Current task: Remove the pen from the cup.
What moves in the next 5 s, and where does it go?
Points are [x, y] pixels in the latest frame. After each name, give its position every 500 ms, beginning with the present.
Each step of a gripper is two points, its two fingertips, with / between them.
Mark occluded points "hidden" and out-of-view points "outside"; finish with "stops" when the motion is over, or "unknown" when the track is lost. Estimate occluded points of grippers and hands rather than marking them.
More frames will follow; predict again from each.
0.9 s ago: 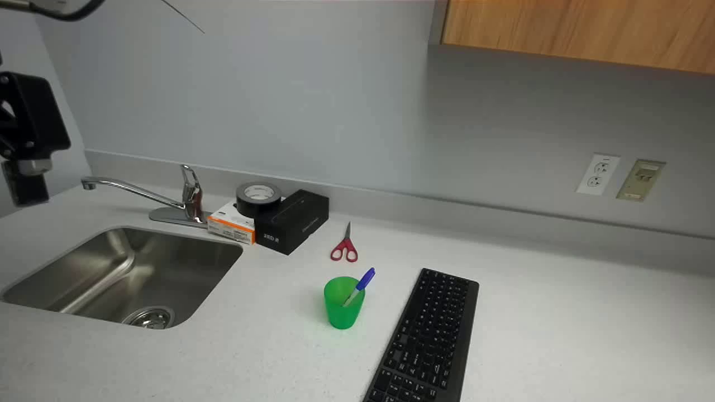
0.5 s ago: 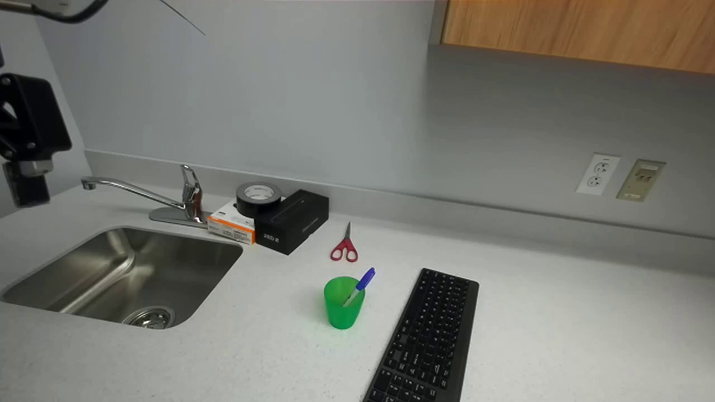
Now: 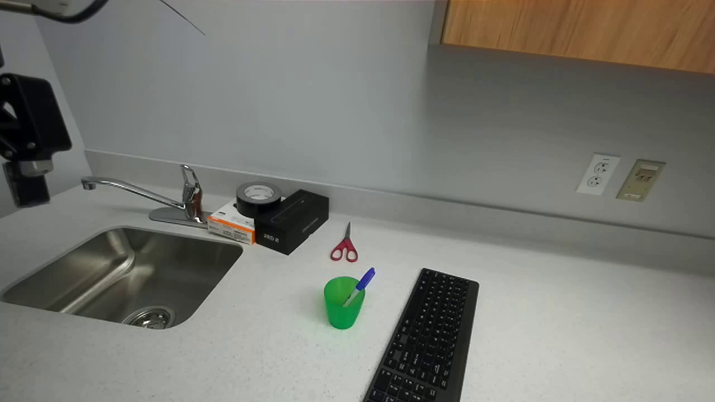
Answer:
black robot gripper: [0, 202]/[34, 204] [0, 202]/[34, 204] [22, 204]/[89, 207] [161, 211]/[229, 219] [210, 214]/[269, 231] [250, 216]/[297, 235] [303, 240]/[339, 265] [324, 256]/[356, 285] [335, 255]/[364, 281] [348, 267]/[374, 294] [347, 259]/[366, 278]

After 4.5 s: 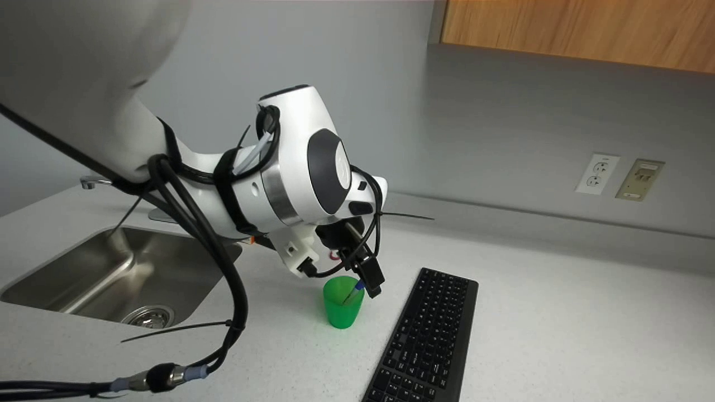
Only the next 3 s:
blue-capped pen: [355, 291] [348, 282] [340, 272] [310, 264] [258, 276] [245, 300] [244, 295]
black robot gripper: [349, 268]/[374, 295] [347, 258]/[365, 277] [345, 249]/[357, 260] [319, 241]/[326, 247] [270, 253]/[277, 259] [268, 275]/[278, 283] [282, 270]/[301, 283]

